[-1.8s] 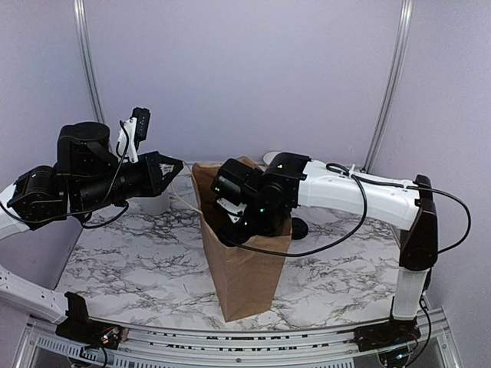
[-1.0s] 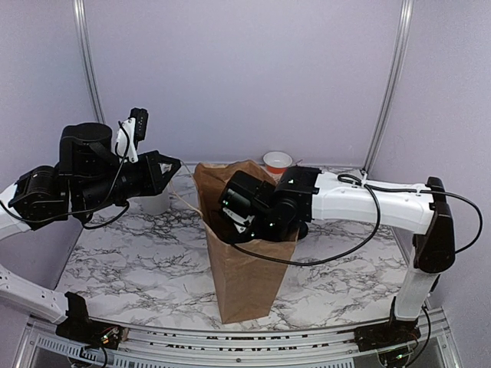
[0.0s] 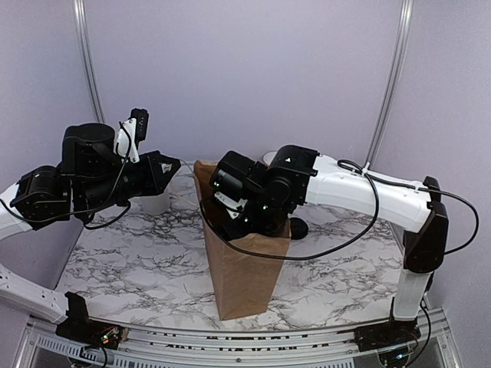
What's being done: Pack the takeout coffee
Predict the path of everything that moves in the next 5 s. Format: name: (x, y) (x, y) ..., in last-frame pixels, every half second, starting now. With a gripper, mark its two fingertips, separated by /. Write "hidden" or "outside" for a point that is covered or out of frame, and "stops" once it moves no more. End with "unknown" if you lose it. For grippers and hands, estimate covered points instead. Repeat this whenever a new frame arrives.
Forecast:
robot's left gripper: (178, 164)/(178, 164) (178, 164)/(179, 164) (179, 164)/(179, 164) (179, 165)/(179, 165) (179, 165)/(179, 165) (179, 165)/(179, 165) (178, 166)/(178, 166) (176, 165)/(177, 165) (172, 164)/(177, 163) (147, 158)/(174, 150) (122, 158)/(153, 146)
robot's right gripper: (224, 252)/(246, 240) (232, 272)/(252, 259) (231, 271)/(251, 259) (227, 269)/(252, 254) (222, 262)/(251, 246) (219, 248)/(249, 232) (212, 225)/(244, 210) (202, 197)/(235, 183) (192, 156)/(226, 143) (230, 115)/(267, 109) (259, 126)/(294, 122)

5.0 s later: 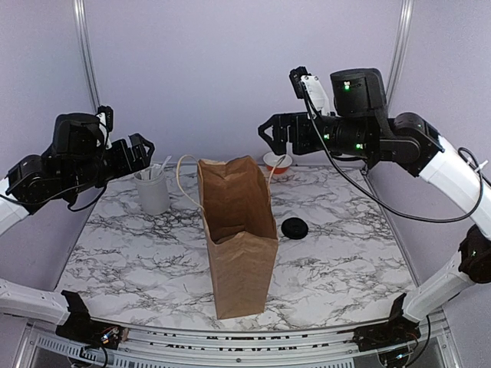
white paper-wrapped straw: (157, 179) (157, 179) (157, 179) (157, 179) (157, 179) (156, 178) (158, 164) (150, 150) (142, 112) (158, 70) (209, 72)
robot's left gripper: (121, 159)/(153, 147) (134, 151)/(162, 146) (156, 146)/(174, 148) (162, 156)/(173, 158) (163, 157)/(170, 159) (165, 157)/(165, 157) (157, 141)/(157, 141) (144, 123)/(144, 123) (123, 89)/(123, 89) (123, 59)/(123, 59) (162, 64)/(162, 64)
robot's right gripper: (261, 130)/(296, 125) (269, 140)/(303, 135) (273, 143)/(306, 139) (277, 143)/(310, 140) (283, 143)/(316, 141) (284, 141)/(317, 140) (283, 141)/(316, 140) (282, 141)/(315, 139) (282, 130)/(316, 130) (286, 114)/(315, 119) (281, 95)/(300, 108)

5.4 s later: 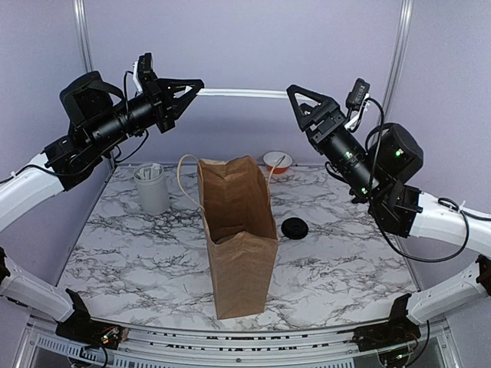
white paper-wrapped straw: (250, 94) (259, 96) (266, 97) (269, 93) (268, 99) (240, 185) (242, 213) (240, 255) hidden hidden hidden
robot's left gripper: (201, 84)/(201, 84) (213, 88)/(213, 88) (217, 92)/(217, 90) (196, 113)/(204, 86) (151, 125)/(173, 105) (140, 144)/(167, 129) (140, 150)/(168, 137) (139, 153)/(167, 139) (138, 153)/(166, 139) (136, 154)/(163, 140) (127, 155)/(155, 141)
robot's right gripper: (291, 87)/(301, 105) (312, 78)/(313, 91) (314, 84)/(314, 84) (317, 82)/(317, 82) (291, 60)/(291, 60) (236, 150)/(236, 150) (232, 164)/(233, 163) (227, 160)/(232, 157) (222, 151)/(237, 144) (225, 142)/(261, 128) (285, 131)/(320, 126)

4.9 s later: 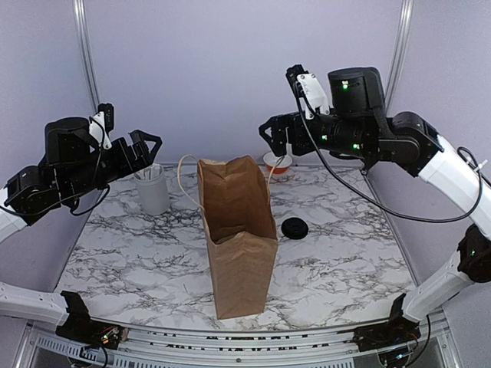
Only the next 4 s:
robot's left gripper: (132, 154)/(159, 141) (111, 169)/(139, 154) (100, 207)/(127, 194) (98, 221)/(122, 209) (88, 210)/(115, 202) (85, 213)/(111, 207) (84, 208)/(110, 201) stops
robot's right gripper: (262, 130)/(298, 121) (330, 151)/(361, 153) (358, 191)/(385, 196) (366, 212)/(390, 216) (363, 203)/(390, 206) stops

